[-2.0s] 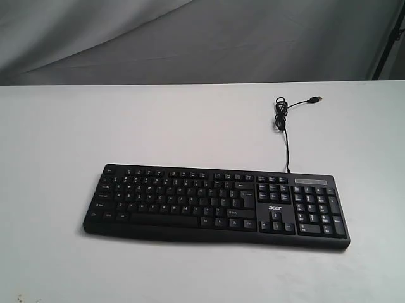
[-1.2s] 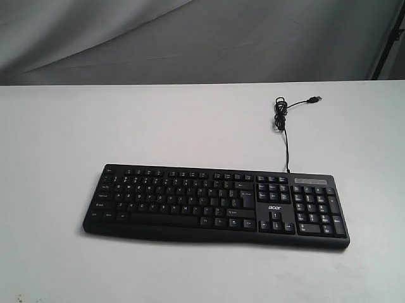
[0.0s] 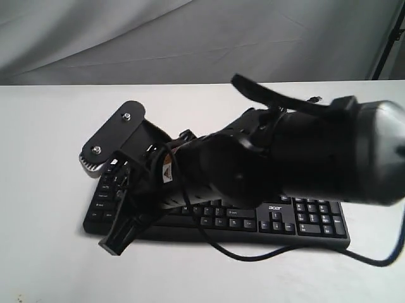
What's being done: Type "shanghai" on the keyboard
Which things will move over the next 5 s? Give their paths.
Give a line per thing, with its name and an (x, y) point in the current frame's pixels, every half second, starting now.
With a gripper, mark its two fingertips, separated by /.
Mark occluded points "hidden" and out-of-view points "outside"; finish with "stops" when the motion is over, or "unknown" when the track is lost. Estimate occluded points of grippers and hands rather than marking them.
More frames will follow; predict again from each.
robot's right gripper: (123, 194)/(123, 194) (112, 185)/(112, 185) (114, 190)/(114, 190) (124, 192)/(124, 192) (124, 192)/(124, 192) (124, 195)/(124, 195) (124, 186)/(124, 186) (157, 192)/(157, 192) (163, 194)/(163, 194) stops

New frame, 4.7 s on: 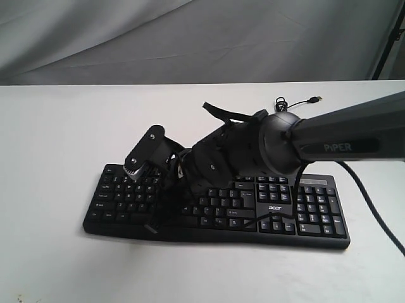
robot's right gripper: (163, 193)/(163, 193) (163, 193)/(163, 193) (167, 193)/(167, 193) (168, 194)/(168, 194) (113, 178)/(113, 178) (108, 191)/(108, 191) (109, 190)/(109, 190) (110, 188)/(110, 188) (111, 192)/(111, 192) (113, 195)/(113, 195) (157, 182)/(157, 182)

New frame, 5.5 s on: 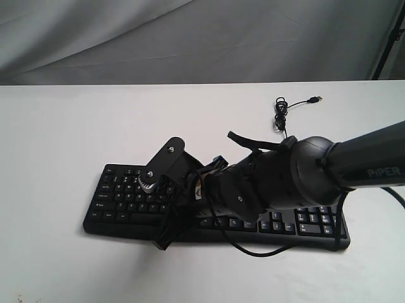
robot's right gripper: (170, 203)/(170, 203) (168, 200)/(168, 200) (170, 206)/(170, 206) (169, 202)/(169, 202) (155, 195)/(155, 195) (156, 198)/(156, 198) (154, 189)/(154, 189) (164, 193)/(164, 193) (165, 198)/(165, 198) (165, 199)/(165, 199) (136, 181)/(136, 181)

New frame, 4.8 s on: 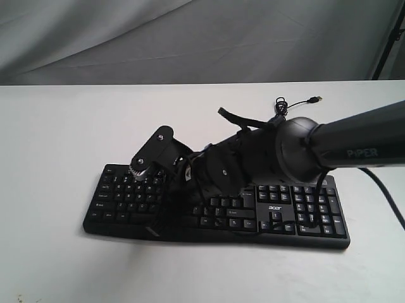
robot's right gripper: (165, 195)/(165, 195) (107, 185)/(107, 185) (108, 192)/(108, 192) (112, 192)/(112, 192) (112, 194)/(112, 194) (170, 181)/(170, 181) (186, 184)/(186, 184) (185, 186)/(185, 186) (187, 189)/(187, 189) (187, 189)/(187, 189) (222, 194)/(222, 194)

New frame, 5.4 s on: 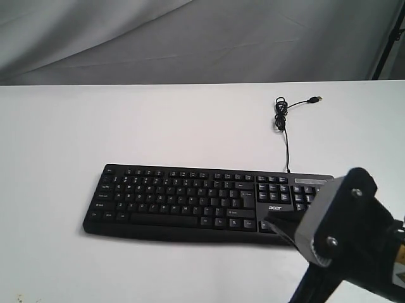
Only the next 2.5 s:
robot's right gripper: (269, 218)/(269, 218) (341, 210)/(341, 210) outside outside outside outside

